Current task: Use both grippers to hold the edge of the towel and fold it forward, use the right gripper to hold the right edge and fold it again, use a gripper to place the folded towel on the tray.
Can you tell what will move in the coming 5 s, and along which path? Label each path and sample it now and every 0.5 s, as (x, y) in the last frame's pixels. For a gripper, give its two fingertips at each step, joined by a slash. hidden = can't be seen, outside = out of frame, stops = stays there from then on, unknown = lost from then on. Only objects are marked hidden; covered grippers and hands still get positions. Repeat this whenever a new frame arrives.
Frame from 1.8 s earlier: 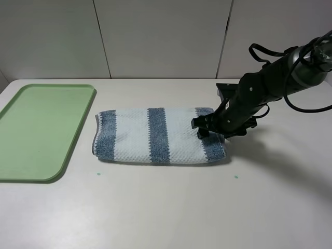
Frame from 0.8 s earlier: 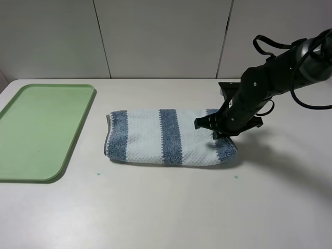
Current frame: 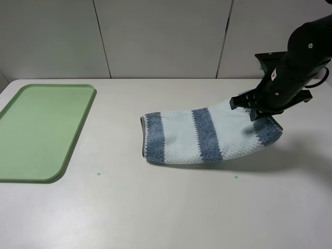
blue and white striped towel: (210, 133) (217, 132) (209, 135) (195, 132) (186, 131) (182, 133) (180, 134) stops
right gripper: (252, 120)/(256, 120) (255, 118)/(259, 118) (236, 123)/(240, 122) (212, 113)/(216, 112) (195, 111)/(199, 111) (183, 118)/(188, 117) (177, 122)/(181, 122) (170, 125)/(174, 125) (147, 129)/(178, 127) (139, 124)/(179, 122) (148, 122)/(186, 114)

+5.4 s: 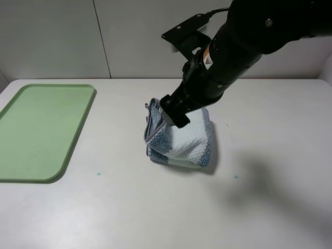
right gripper: (174, 126)/(201, 106) (219, 124)/(238, 103) (261, 153)/(282, 136) (295, 172)/(317, 159) (321, 181)/(331, 169) outside outside outside outside outside outside

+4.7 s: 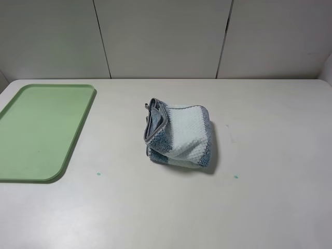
left gripper: outside outside outside (75, 128)/(31, 144) (118, 123)/(76, 135) (149, 122)/(108, 131) (166, 128)/(127, 133) (166, 138)/(129, 140) (178, 143)/(141, 144) (180, 146)/(146, 145) (176, 148)/(152, 147)

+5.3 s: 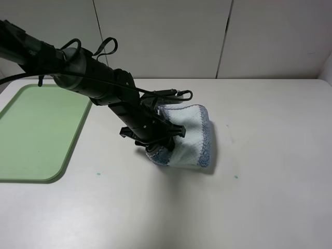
blue and white striped towel: (180, 135) (179, 135) (178, 134) (158, 124) (124, 114) (88, 108) (65, 106) (51, 103) (41, 101) (38, 109) (36, 110)
left gripper: (171, 149)/(156, 148) (168, 148)/(160, 148) (168, 146)/(160, 146) (150, 133)/(142, 133) (115, 121)/(108, 122) (80, 114)/(73, 115) (54, 114)/(46, 115) (40, 110)/(33, 111) (31, 107)/(24, 108) (40, 109)/(7, 111) (41, 113)/(0, 113)

